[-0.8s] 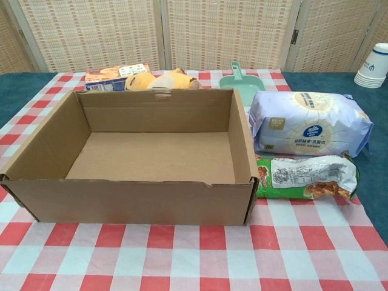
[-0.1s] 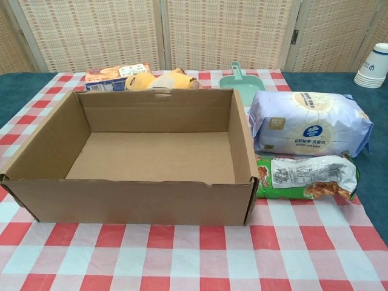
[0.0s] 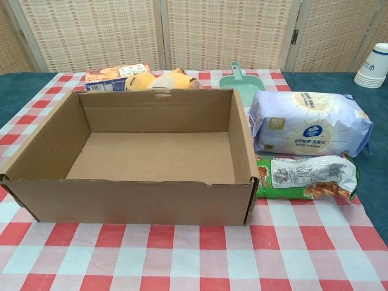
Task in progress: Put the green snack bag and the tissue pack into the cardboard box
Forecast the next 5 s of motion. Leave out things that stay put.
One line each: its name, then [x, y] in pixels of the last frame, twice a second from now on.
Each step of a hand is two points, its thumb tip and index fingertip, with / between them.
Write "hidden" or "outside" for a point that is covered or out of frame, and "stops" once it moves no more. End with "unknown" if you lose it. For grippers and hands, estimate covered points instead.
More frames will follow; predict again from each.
green snack bag: [306, 177] [306, 177] [306, 177] [307, 180] [311, 176] [314, 167] [318, 130] [260, 79] [165, 67] [158, 164] [158, 164]
right robot hand: outside [360, 189]/[328, 130] [342, 190]/[312, 137] [329, 194]/[310, 156] [325, 189]/[324, 167] [327, 179]/[334, 165] [341, 146]/[349, 130] [284, 93]/[292, 74] [181, 78]/[188, 60] [165, 105]/[118, 35] [299, 59]/[267, 0]

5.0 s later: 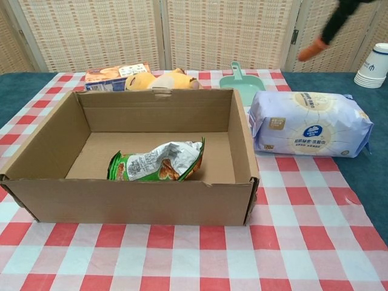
lavender tissue pack: [310, 124] [310, 124] [310, 124] [310, 124] [310, 124] [312, 124] [317, 122] [332, 109] [330, 30] [213, 34] [147, 77]
right robot hand: [299, 59]/[267, 0] [386, 101]/[356, 35] [355, 117]/[323, 58] [335, 128]/[304, 74] [325, 135]/[296, 85] [323, 136]/[302, 90] [325, 133]/[311, 90] [340, 119]/[327, 72] [350, 42]/[334, 0] [228, 46]/[208, 0] [164, 90]/[141, 32]

